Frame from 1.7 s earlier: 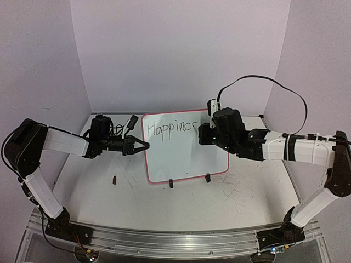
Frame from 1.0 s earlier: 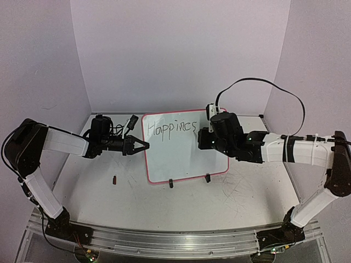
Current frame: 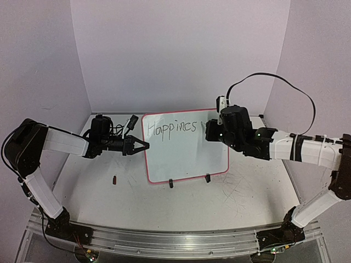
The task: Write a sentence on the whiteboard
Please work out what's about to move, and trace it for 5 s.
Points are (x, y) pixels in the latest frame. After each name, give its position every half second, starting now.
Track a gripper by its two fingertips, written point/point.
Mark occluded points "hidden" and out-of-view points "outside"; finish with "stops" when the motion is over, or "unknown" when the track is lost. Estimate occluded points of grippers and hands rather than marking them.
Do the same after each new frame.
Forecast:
whiteboard marker: (207, 125) (206, 124) (205, 125) (206, 127) (208, 131) (204, 130) (205, 133) (189, 138) (177, 141) (183, 138) (191, 134)
robot's right gripper: (208, 124)/(210, 124) (207, 124)/(209, 124) (205, 124)/(207, 124) (207, 127)/(209, 127) (208, 131)/(210, 131) (204, 128)/(206, 128) (206, 133)/(208, 133) (187, 140)/(188, 140) (175, 142)/(176, 142) (177, 142)/(179, 141) (191, 134)/(193, 133)

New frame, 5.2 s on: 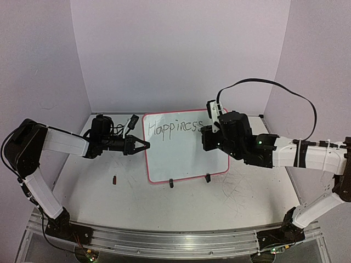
whiteboard marker: (202, 130) (189, 140) (165, 148) (164, 145) (164, 142) (163, 143) (162, 145) (163, 151) (163, 155) (161, 152) (159, 148)
robot's right gripper: (202, 129)/(204, 129) (189, 140)/(191, 139) (166, 148)/(167, 147) (164, 145)/(166, 144) (165, 142)/(166, 141) (163, 143)/(165, 142) (163, 144)/(165, 144) (163, 151)/(165, 150) (163, 157)/(165, 156) (161, 152)/(163, 152) (159, 150)/(161, 149)

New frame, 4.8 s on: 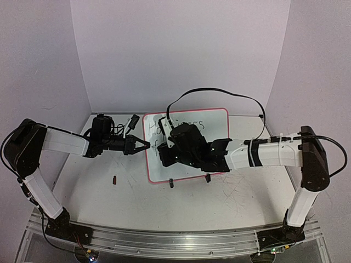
whiteboard marker: (159, 148) (159, 149) (163, 147) (169, 143) (168, 143) (167, 143) (167, 144) (168, 146) (168, 147) (169, 151) (171, 145)
robot's right gripper: (159, 148)/(161, 147) (160, 148)/(162, 148) (165, 146)/(166, 145) (170, 142)/(172, 142) (167, 142)/(169, 141) (168, 142)/(170, 142) (168, 145)/(170, 145) (169, 145)/(170, 145) (169, 147)/(170, 147) (169, 151)/(171, 151) (171, 145)/(173, 144)

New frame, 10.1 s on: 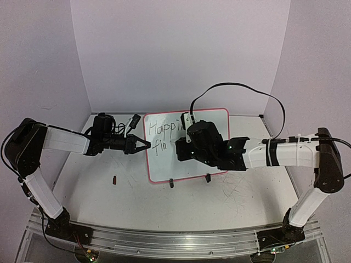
robot's right gripper: (177, 143)/(179, 143) (177, 145)/(179, 145) (175, 145)/(177, 144) (174, 147)/(176, 147) (175, 150)/(177, 150) (176, 144)/(178, 144) (176, 139)/(178, 139) (176, 142)/(178, 141) (178, 150)/(180, 150) (183, 141)/(185, 141) (182, 144)/(184, 144)

